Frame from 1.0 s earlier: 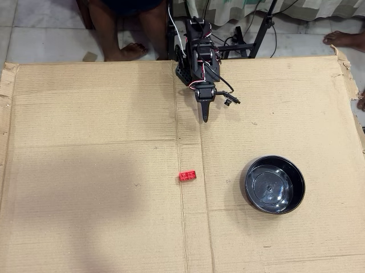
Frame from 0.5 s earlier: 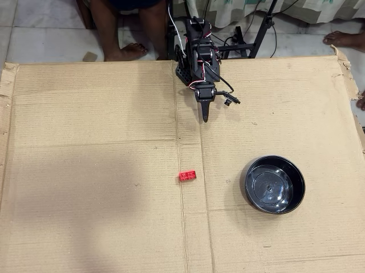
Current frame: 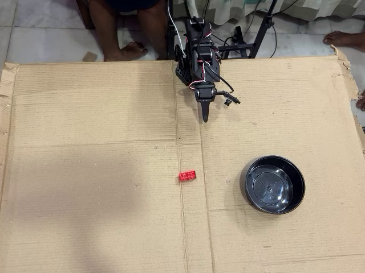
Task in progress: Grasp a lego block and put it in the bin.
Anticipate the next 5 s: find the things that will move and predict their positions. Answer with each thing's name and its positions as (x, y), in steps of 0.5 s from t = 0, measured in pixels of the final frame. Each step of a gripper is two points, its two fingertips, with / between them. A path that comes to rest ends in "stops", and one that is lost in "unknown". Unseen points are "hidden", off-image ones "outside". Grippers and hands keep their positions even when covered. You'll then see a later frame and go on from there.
gripper: (205, 123)/(205, 123) (205, 123)/(205, 123) (205, 121)/(205, 121) (208, 123)/(208, 123) (199, 137)/(199, 137) (198, 150)/(196, 163) (195, 171)/(193, 186) (184, 177)/(180, 192) (183, 165)/(179, 182) (184, 168)/(180, 185) (188, 169)/(184, 186)

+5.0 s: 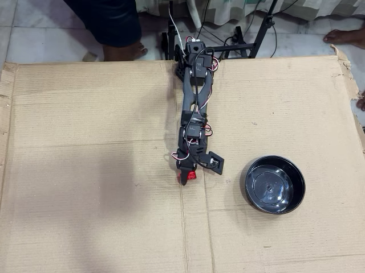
red lego block: (188, 176) (186, 173) (188, 171) (202, 173) (234, 176) (271, 180) (286, 184) (279, 197) (278, 199) stops
gripper: (188, 169)/(184, 186) (188, 170)/(186, 180) (188, 170)/(187, 176) (199, 171)/(198, 177) (236, 178)/(236, 183) (271, 180)/(272, 184) (286, 184)/(287, 188) (284, 184)/(285, 195) (245, 166)/(249, 177) (215, 137)/(216, 146) (209, 123)/(209, 128)

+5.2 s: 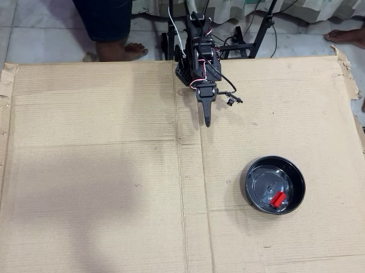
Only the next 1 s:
gripper: (207, 124)/(208, 128) (204, 125)/(204, 125) (201, 122)/(201, 122)

